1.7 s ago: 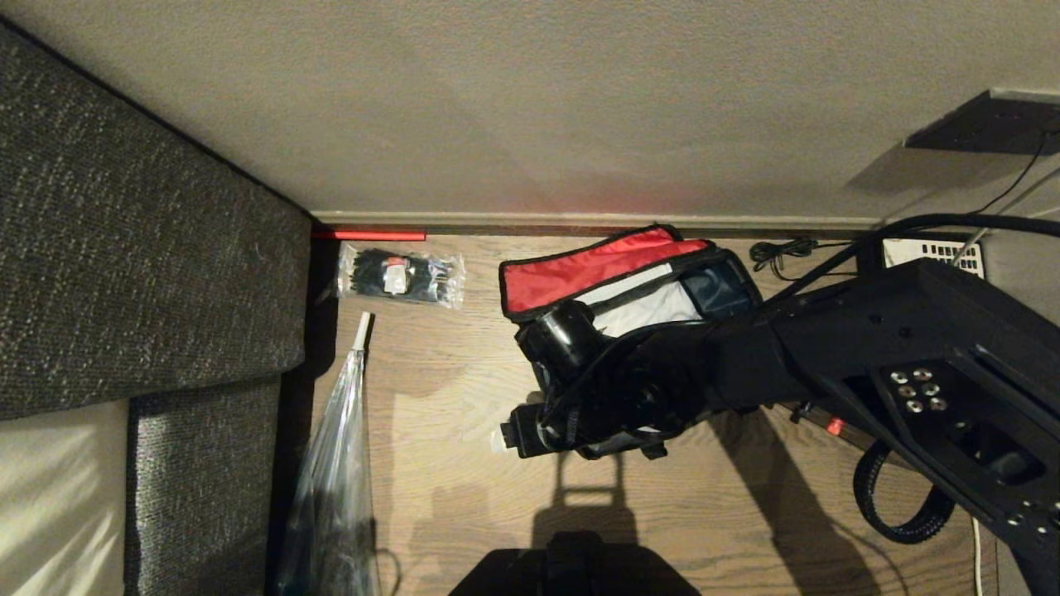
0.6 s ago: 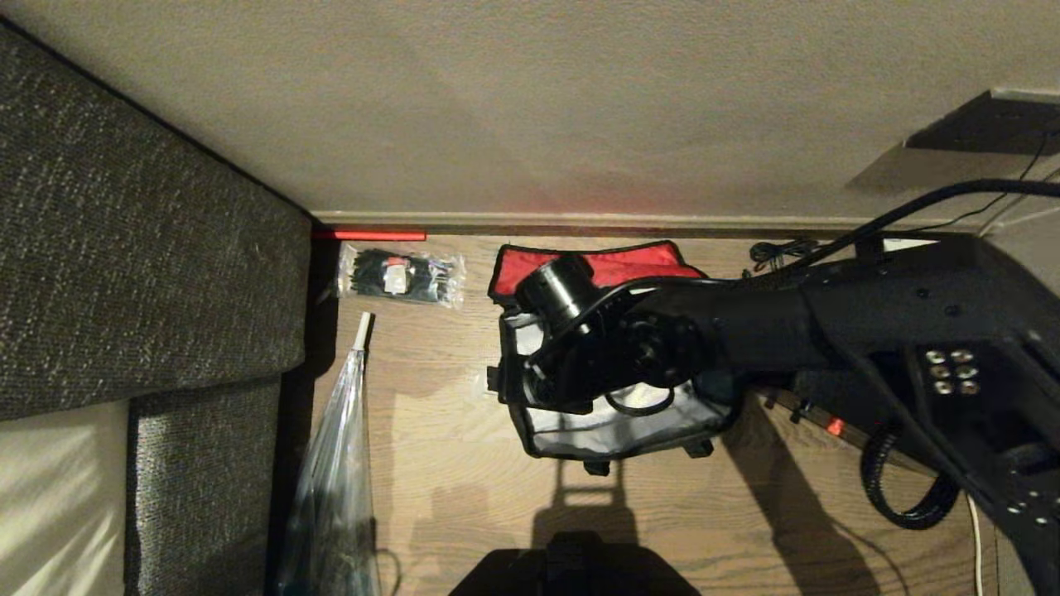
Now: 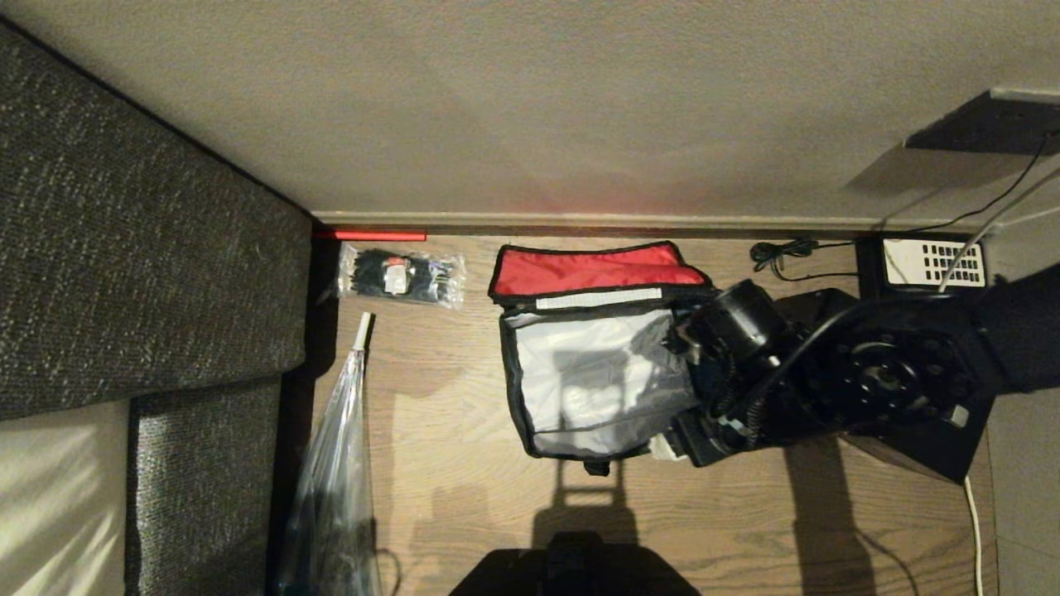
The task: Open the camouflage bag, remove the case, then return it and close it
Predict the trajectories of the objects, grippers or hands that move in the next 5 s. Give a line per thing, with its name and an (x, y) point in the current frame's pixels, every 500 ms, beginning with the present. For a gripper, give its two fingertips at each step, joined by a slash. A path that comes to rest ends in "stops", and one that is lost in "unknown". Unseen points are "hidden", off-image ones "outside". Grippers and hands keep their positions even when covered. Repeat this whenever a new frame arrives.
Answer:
camouflage bag with red-lined lid: (618, 353) (618, 353) (618, 353) (618, 353) (618, 353) (618, 353) (618, 353) (617, 342) (613, 303) (610, 296) (607, 293)
black case with handle: (866, 382) (866, 382) (866, 382) (866, 382) (866, 382) (866, 382) (866, 382) (866, 372) (865, 331) (857, 322) (847, 317)
robot's right gripper: (652, 452)/(722, 421) (821, 459)/(899, 417) (860, 450)/(940, 402) (929, 424)/(989, 354) (941, 444)/(991, 370) (923, 447)/(972, 373) (930, 453)/(978, 375) (930, 445)/(980, 368) stops

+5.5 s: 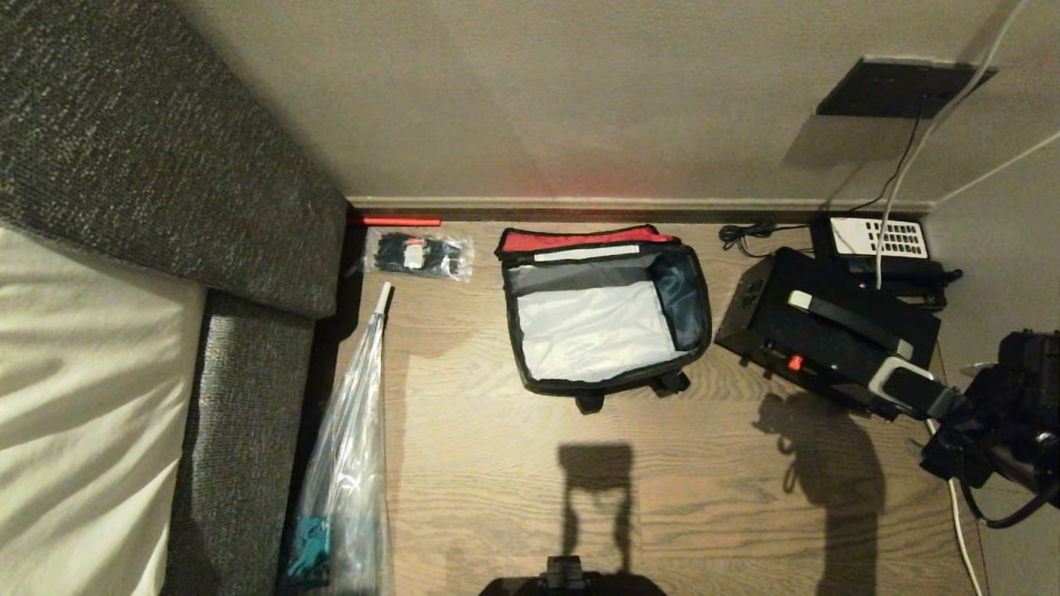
robot's right gripper: (913, 437)/(964, 364) (866, 412)/(912, 347) (843, 366)/(886, 308) (870, 390)/(919, 331) (888, 371)/(938, 316) (868, 347)/(919, 299) (855, 331)/(907, 285) (844, 323)/(897, 282) (847, 327)/(878, 303) (850, 332)/(853, 329) (860, 314)/(864, 311)

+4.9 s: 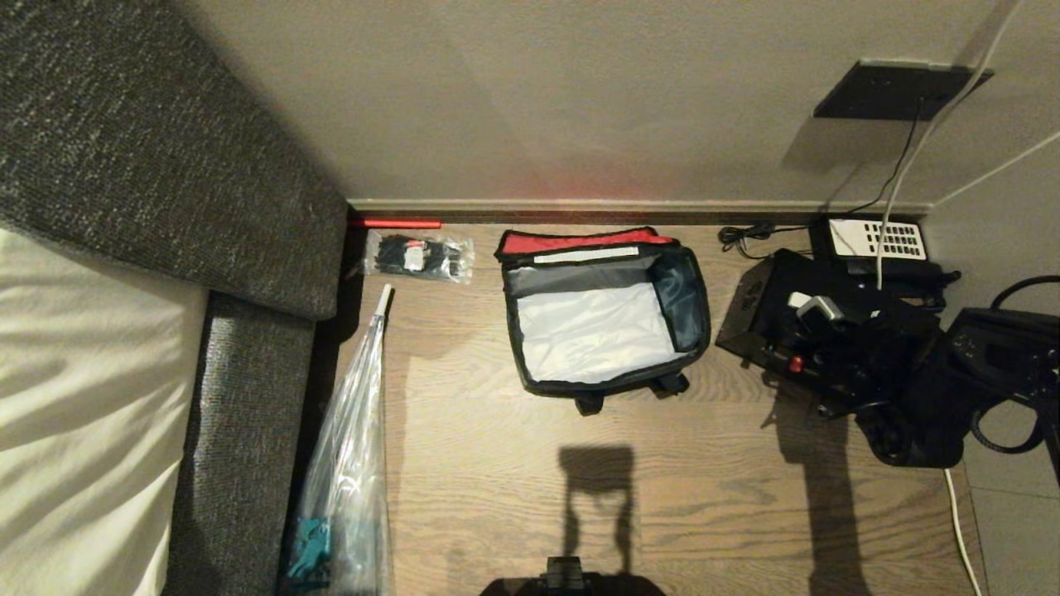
black case with handle: (830, 333) (833, 322) (836, 308) (839, 288) (836, 272) (828, 259) (821, 247) (819, 233) (806, 229) (787, 231) (760, 236)
robot's right gripper: (857, 318)/(861, 314) (883, 287)/(887, 283) (905, 264)/(910, 260) (926, 232)/(931, 228) (928, 209)/(934, 204) (886, 194)/(892, 189) (874, 172)/(880, 166) (878, 151)/(884, 145) (874, 143)/(881, 137) (831, 155)/(837, 148) (793, 162)/(798, 155)

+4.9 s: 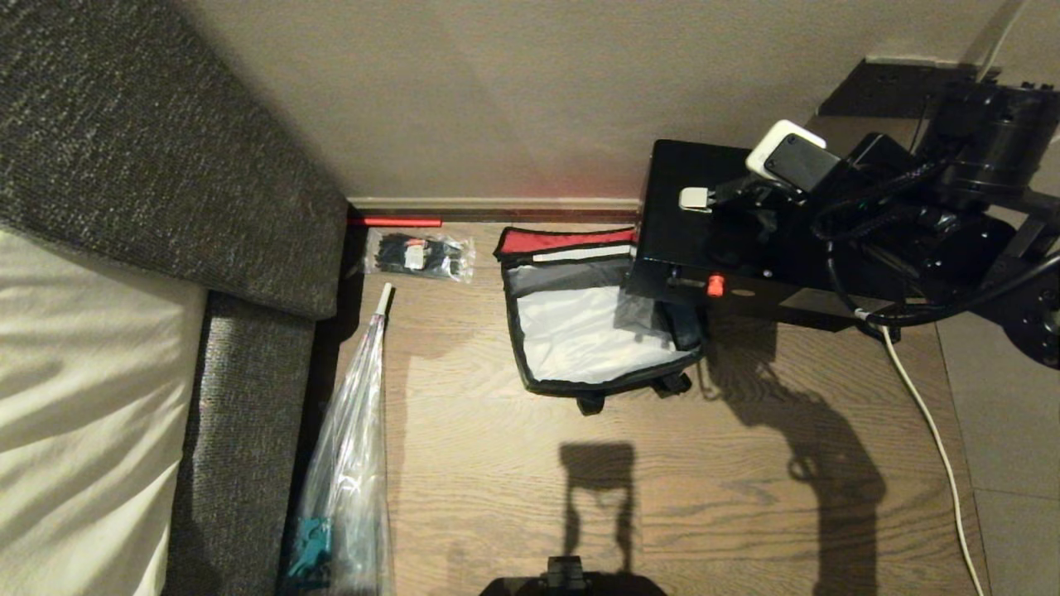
black case with handle: (765, 235) (728, 245) (691, 264) (653, 282) (620, 284) (618, 288) (622, 290) stops
robot's right gripper: (798, 161)/(804, 154) (754, 173)/(759, 166) (703, 208)/(708, 201) (660, 223)/(665, 216) (621, 226)/(625, 220) (619, 235)/(623, 229) (630, 241)/(634, 235) (634, 238)/(638, 232) (621, 235)/(625, 230) (618, 233)/(622, 227) (631, 225)/(635, 219)

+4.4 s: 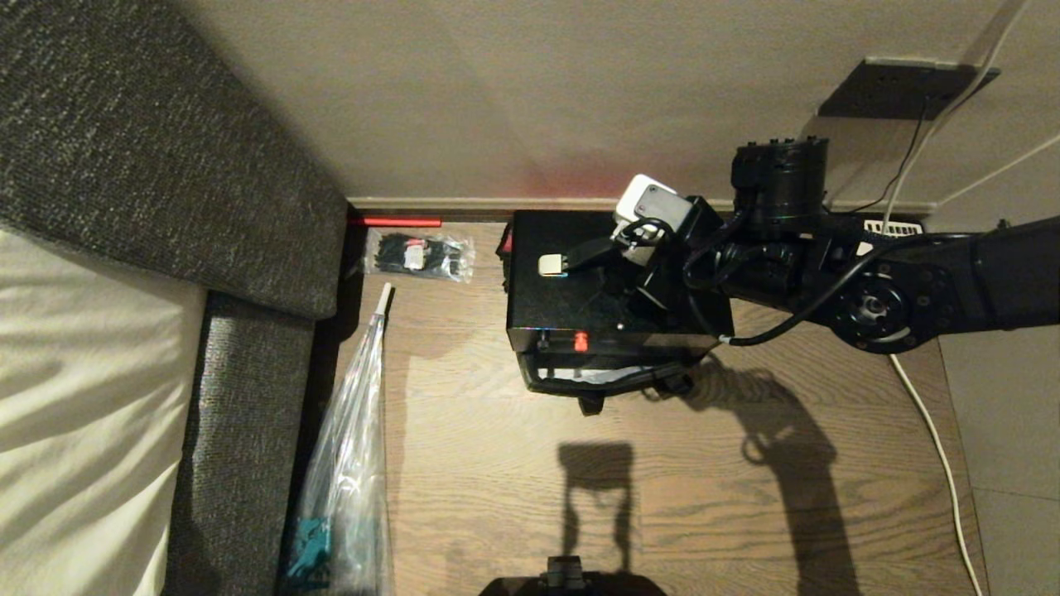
black case with handle: (619, 291) (627, 291) (635, 291) (642, 292) (638, 296) (633, 299) (625, 295) (620, 299) (616, 305) (612, 312) (612, 317)
robot's right gripper: (616, 235)/(619, 229) (627, 225)/(631, 219) (642, 229)/(645, 222) (640, 237)/(643, 231) (635, 248)/(638, 242) (626, 249)/(629, 243) (616, 242)/(619, 236) (612, 253)/(615, 247) (613, 263)/(616, 258) (607, 274)/(609, 269) (609, 288)/(612, 283)

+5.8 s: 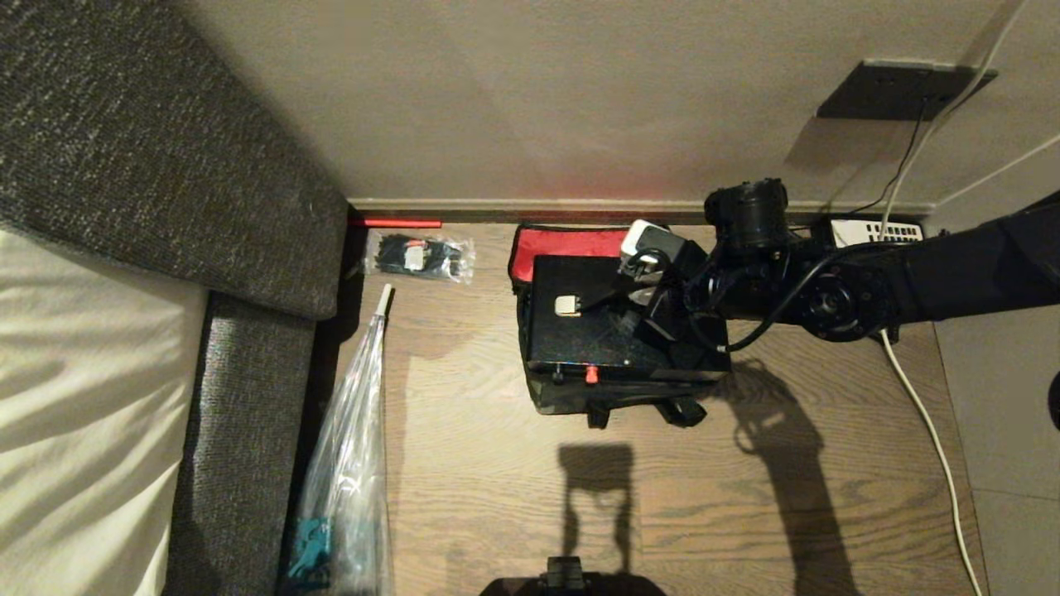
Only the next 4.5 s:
black case with handle: (626, 323) (621, 331) (613, 335) stops
robot's right gripper: (623, 285)/(626, 280) (619, 303)/(621, 297) (607, 304)/(609, 299) (604, 328)/(617, 301) (630, 334)/(655, 286) (716, 330)/(754, 271) (765, 366)/(804, 322) (773, 347)/(774, 347) (742, 317)/(744, 317) (700, 311)/(701, 311)

